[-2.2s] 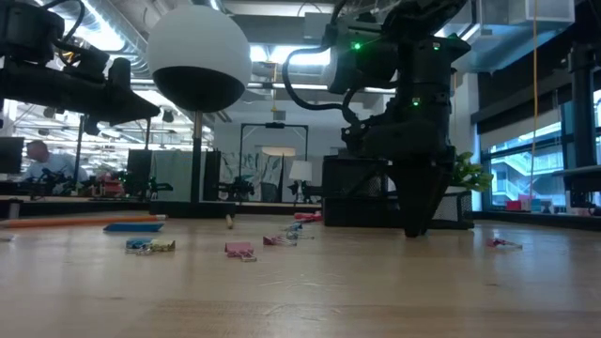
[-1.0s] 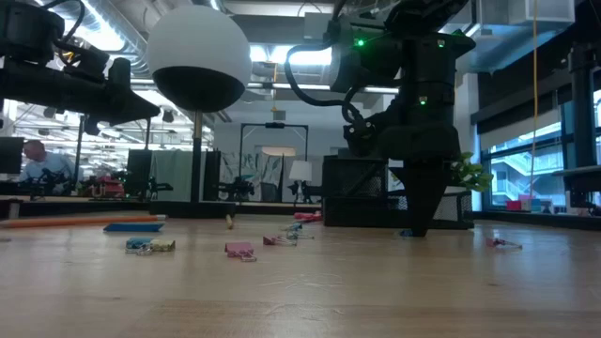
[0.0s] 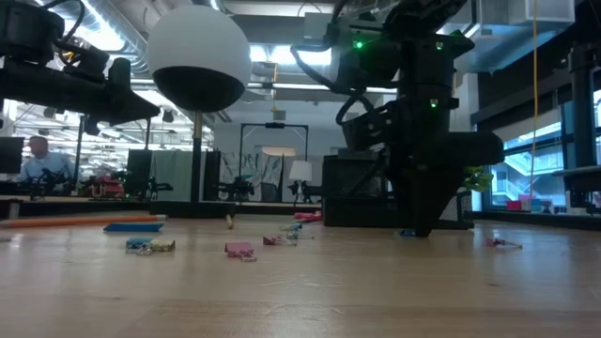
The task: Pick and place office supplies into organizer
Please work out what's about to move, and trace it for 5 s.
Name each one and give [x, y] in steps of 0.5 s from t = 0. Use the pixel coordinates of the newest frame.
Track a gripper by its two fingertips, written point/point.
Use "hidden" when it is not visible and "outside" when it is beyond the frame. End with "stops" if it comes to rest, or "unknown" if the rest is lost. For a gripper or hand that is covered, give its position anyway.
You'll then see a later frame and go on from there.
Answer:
robot's right gripper: [434, 250]/[416, 241] [424, 250]/[412, 245] [411, 248]/[415, 246] [409, 247]/[422, 247] [417, 249]/[434, 249] [406, 248]/[425, 248] [405, 248]/[426, 248] [416, 248]/[424, 248] [414, 243]/[422, 243] [379, 172]/[386, 173] [365, 148]/[371, 149]

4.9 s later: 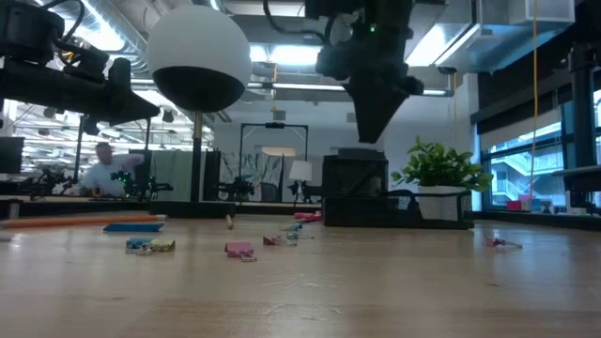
robot's right gripper: [365, 143]/[370, 143] [362, 178]/[367, 178] [365, 202]/[371, 201] [356, 199]/[362, 199] [348, 191]/[359, 191] [413, 132]/[407, 132] [478, 106]/[461, 112] [512, 211]/[495, 208] [509, 233]/[493, 227] stops

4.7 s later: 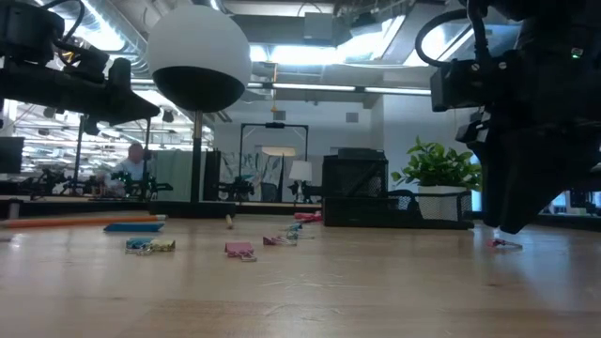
pink binder clip: [502, 243] [502, 243] [502, 243] [502, 243] [503, 243] [506, 243] [508, 242] [482, 223] [413, 176] [357, 138] hidden
robot's right gripper: [509, 233]/[492, 227] [517, 236]/[487, 226] [517, 236]/[487, 226] [513, 244]/[486, 238] [512, 255]/[490, 248] [513, 262]/[498, 257] [513, 261]/[506, 259] [485, 214]/[480, 215] [363, 130]/[365, 132] [344, 146]/[346, 146] [345, 191]/[346, 189]

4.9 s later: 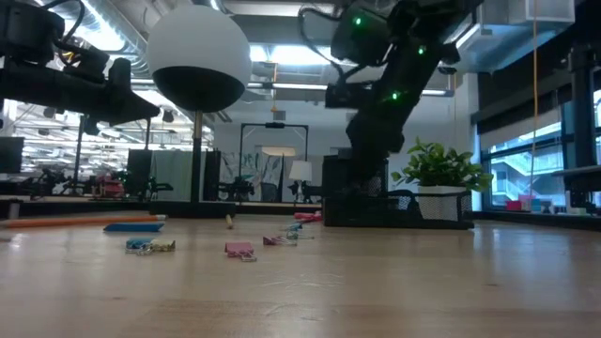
robot's right gripper: [344, 185]/[345, 184] [345, 194]/[347, 191] [335, 182]/[338, 179] [302, 131]/[297, 130] [280, 129]/[276, 129] [277, 162]/[273, 159] [279, 162]/[270, 158] [293, 205]/[278, 199] [297, 217]/[281, 209] [304, 235]/[290, 228] [310, 237]/[297, 232]

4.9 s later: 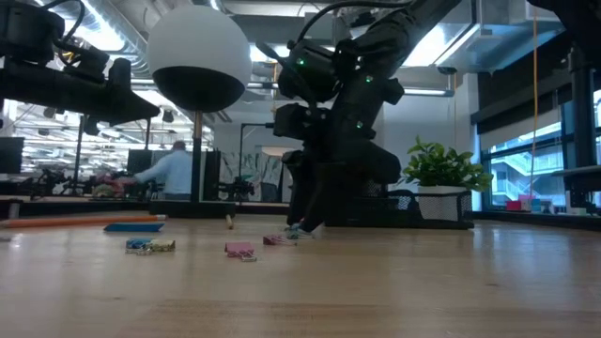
blue binder clip: [294, 227] [293, 227] [292, 227] [301, 220] [324, 200] [344, 187] [348, 194] hidden hidden hidden hidden
robot's right gripper: [311, 237]/[296, 232] [301, 234]/[295, 232] [297, 233]/[294, 232] [296, 231]/[294, 230] [301, 162]/[300, 162] [352, 189]/[350, 188] [353, 194]/[351, 192] [352, 194]/[350, 192] [352, 194]/[349, 191] [320, 167]/[318, 167] [281, 140]/[278, 143]

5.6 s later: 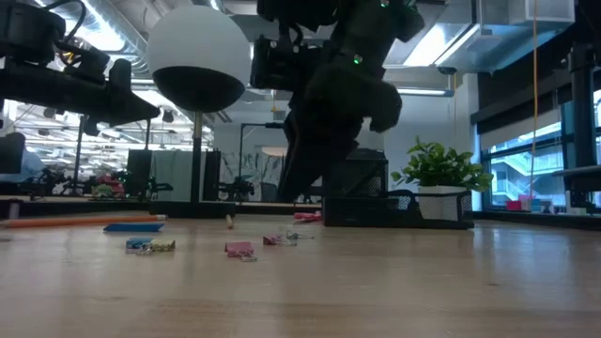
robot's right gripper: [281, 197]/[278, 196] [280, 204]/[278, 201] [278, 203]/[275, 200] [278, 204]/[275, 200] [278, 220]/[274, 214] [294, 241]/[289, 233] [300, 243]/[292, 237] [296, 239]/[290, 238] [286, 239]/[282, 235] [288, 240]/[285, 236] [288, 239]/[287, 237]

